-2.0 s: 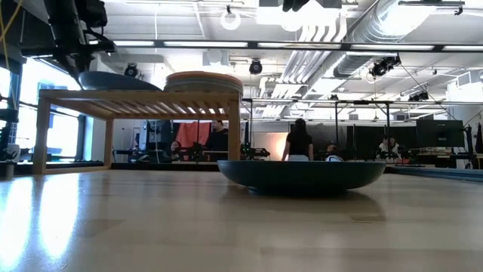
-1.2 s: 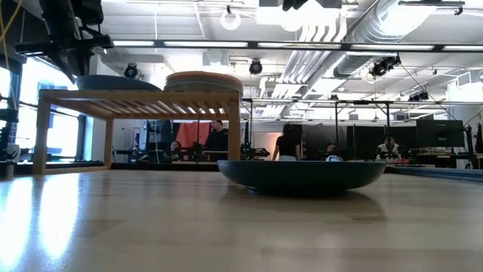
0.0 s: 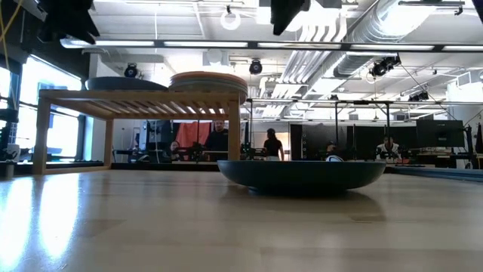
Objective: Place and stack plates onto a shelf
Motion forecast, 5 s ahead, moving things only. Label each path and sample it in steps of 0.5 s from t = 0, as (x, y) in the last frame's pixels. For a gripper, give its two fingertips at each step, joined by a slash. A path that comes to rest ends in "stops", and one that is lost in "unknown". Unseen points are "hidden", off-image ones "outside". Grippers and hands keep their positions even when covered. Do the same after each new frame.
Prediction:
dark green plate: (302, 176) (302, 176) (302, 176) (302, 176) (302, 176) (304, 171) (311, 141) (313, 94) (303, 68) (293, 43) (285, 33)
robot's left gripper: (95, 44)/(99, 39) (95, 17)/(95, 8) (104, 20)/(105, 11) (105, 20)/(105, 11) (105, 20)/(105, 11) (104, 21)/(105, 13) (107, 26)/(109, 18) (108, 27)/(110, 19) (127, 13)/(128, 5) outside outside
robot's right gripper: (274, 23)/(276, 32) (290, 61)/(289, 73) (292, 86)/(289, 93) (310, 124)/(302, 122) (307, 183)/(301, 172) (311, 188)/(310, 187) (316, 130)/(316, 130) (309, 58)/(309, 58) (313, 20)/(313, 20) (301, 17)/(301, 17) (299, 12)/(299, 12)

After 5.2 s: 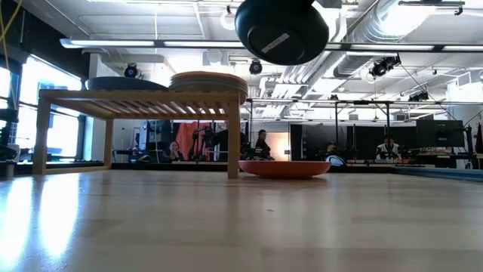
dark green plate: (281, 30) (278, 31) (273, 31) (263, 29) (253, 25) (246, 22) (244, 22) (243, 23) (218, 29) (186, 38) (154, 46)
robot's left gripper: outside outside outside (189, 5)/outside (196, 24)/(201, 17) (202, 38)/(207, 32) (204, 40)/(206, 37) (205, 41)/(205, 41) (197, 47)/(197, 47) (170, 52)/(170, 52) (118, 50)/(119, 50)
robot's right gripper: (298, 15)/(298, 15) (297, 22)/(297, 22) (297, 22)/(297, 22) (297, 22)/(297, 22) (293, 21)/(293, 21) (285, 18)/(285, 18) (284, 18)/(284, 18) (282, 17)/(282, 17) (285, 19)/(278, 16) (294, 22)/(288, 20) (295, 22)/(288, 20)

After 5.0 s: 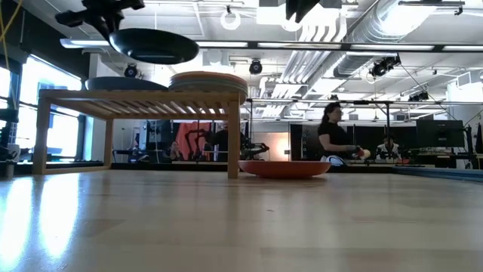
dark green plate: (154, 46) (142, 55) (129, 65) (128, 71) (128, 76) (128, 81) stops
robot's left gripper: (118, 50)/(119, 50) (88, 51)/(89, 51) (86, 57)/(86, 57) (90, 66)/(90, 66) (91, 70)/(92, 70) (88, 70)/(95, 70) (99, 64)/(107, 63) (120, 52)/(125, 49) (146, 31)/(148, 25) (145, 27)/(146, 21) (154, 25)/(155, 18)
robot's right gripper: (295, 22)/(288, 20) (295, 22)/(288, 20) (295, 22)/(288, 20) (295, 22)/(288, 20) (295, 22)/(288, 20) (295, 22)/(288, 20) (302, 19)/(296, 21) outside/(309, 9) outside outside outside

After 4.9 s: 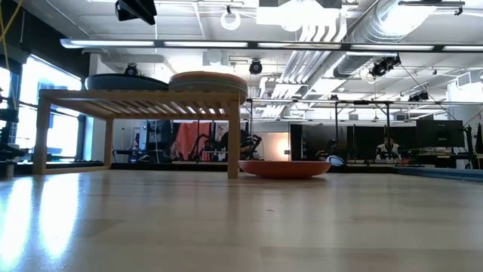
pale pink plate: hidden hidden hidden hidden hidden (471, 155) (415, 74) (301, 45) (260, 46) (238, 51) (228, 47)
robot's left gripper: (154, 25)/(155, 18) (154, 25)/(155, 18) (154, 25)/(155, 18) (154, 25)/(155, 18) (154, 25)/(155, 18) (154, 25)/(155, 18) (154, 25)/(155, 18) (153, 25)/(156, 18) (154, 29)/(159, 23) (161, 45)/(167, 40) (178, 58)/(184, 53)
robot's right gripper: outside outside outside outside outside outside (429, 39)/(429, 39) (311, 24)/(311, 24) (287, 39)/(287, 39) (276, 47)/(276, 47) (268, 44)/(268, 44)

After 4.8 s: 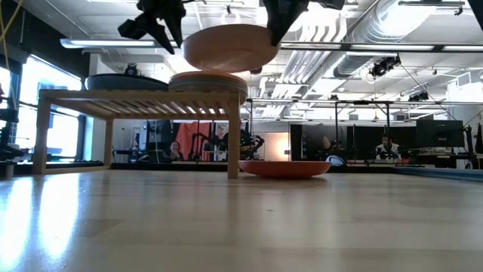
pale pink plate: (231, 48) (224, 46) (227, 48) (217, 49) (198, 42) (165, 50) (142, 59) (130, 70) (133, 78) stops
robot's left gripper: (173, 54)/(179, 50) (179, 66)/(186, 62) (184, 64)/(184, 64) (180, 65)/(180, 65) (165, 50)/(165, 50) (130, 50)/(130, 50) (97, 55)/(97, 55) (89, 66)/(89, 66) (95, 77)/(96, 77) (95, 77)/(101, 77) (97, 67)/(105, 66)
robot's right gripper: (272, 45)/(272, 45) (265, 43)/(265, 43) (265, 44)/(265, 44) (268, 46)/(264, 45) (277, 33)/(271, 31) (287, 30)/(281, 29) (299, 37)/(293, 37) stops

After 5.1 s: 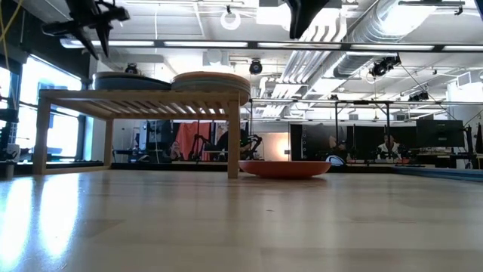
robot's left gripper: (99, 61)/(107, 59) (118, 36)/(124, 30) (125, 2)/outside outside (125, 0)/outside (125, 0)/outside (125, 0)/outside (125, 0)/outside (125, 0)/outside (125, 0)/outside (125, 5)/outside
robot's right gripper: (297, 38)/(293, 39) (279, 48)/(284, 51) (261, 74)/(268, 76) (259, 89)/(267, 90) (253, 87)/(260, 89) (251, 91)/(258, 93) (243, 90)/(250, 92) (260, 95)/(267, 98) (285, 81)/(289, 85) (290, 70)/(290, 74) (290, 73)/(288, 76)

